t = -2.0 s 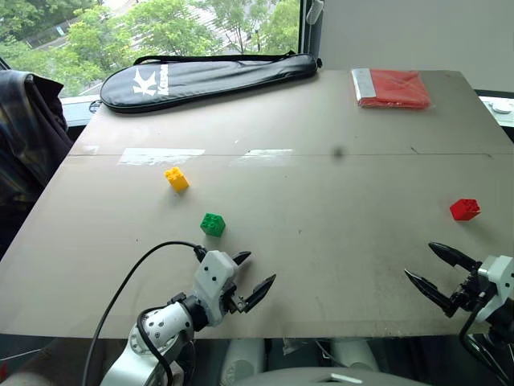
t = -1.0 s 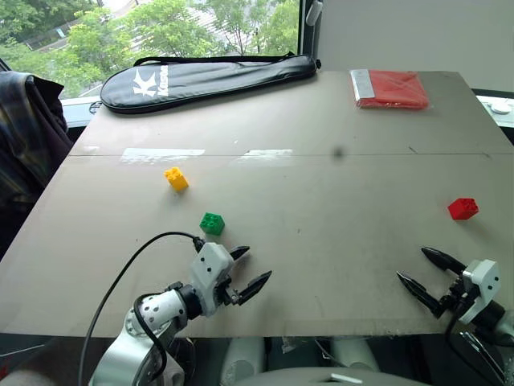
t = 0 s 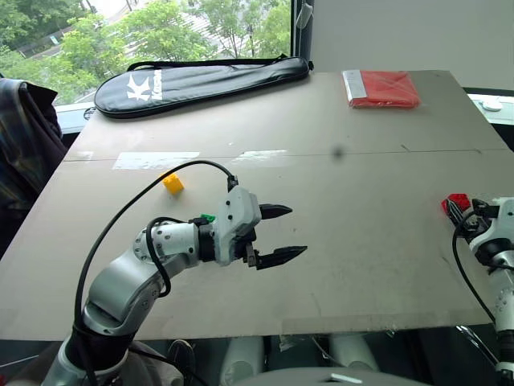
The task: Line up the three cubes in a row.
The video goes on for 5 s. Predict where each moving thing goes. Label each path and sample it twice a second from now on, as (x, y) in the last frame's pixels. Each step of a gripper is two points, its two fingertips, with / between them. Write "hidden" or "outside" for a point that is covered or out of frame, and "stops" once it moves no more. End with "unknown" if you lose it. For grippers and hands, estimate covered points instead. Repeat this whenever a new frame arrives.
red cube: (455, 204) (416, 212) (376, 220) (350, 224) stops
green cube: (210, 225) hidden hidden hidden hidden (202, 228) (210, 225) (214, 226) (231, 221) (295, 216) (320, 225)
left gripper: (292, 210)/(308, 247) (283, 215)/(295, 253) (274, 220)/(282, 260) (269, 222)/(275, 263) (269, 220)/(276, 260) (240, 218)/(261, 249) (203, 216)/(230, 232) (208, 219)/(230, 228) (227, 215)/(246, 224) (298, 209)/(306, 228) (323, 217)/(330, 237)
right gripper: (466, 199)/(447, 199) (421, 205)/(411, 212) (376, 210)/(375, 225) (347, 212)/(351, 233) (345, 209)/(352, 241) (364, 196)/(370, 233) (371, 189)/(378, 230) (372, 188)/(379, 231) (378, 194)/(385, 237) (392, 210)/(395, 254) (397, 211)/(395, 254)

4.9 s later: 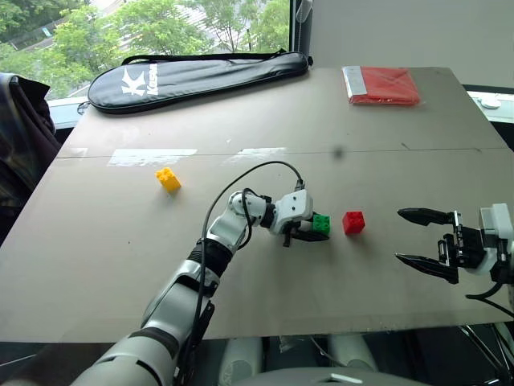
yellow cube: (168, 179) (169, 179) (168, 180) (167, 180) (166, 181) (170, 179) (174, 177) (173, 178) (252, 200) (288, 219) (292, 223)
left gripper: (323, 217)/(330, 237) (322, 216)/(330, 236) (318, 214)/(327, 238) (311, 214)/(323, 243) (290, 210)/(305, 239) (229, 193)/(254, 209) (169, 175)/(204, 178) (162, 174)/(183, 173) (252, 194)/(264, 204) (291, 210)/(298, 228) (284, 220)/(291, 244)
right gripper: (397, 211)/(395, 255) (397, 209)/(396, 252) (397, 207)/(395, 250) (396, 205)/(394, 248) (395, 203)/(392, 246) (393, 197)/(391, 239) (391, 190)/(389, 233) (394, 194)/(391, 236) (396, 199)/(393, 242) (398, 214)/(396, 257) (399, 220)/(396, 261)

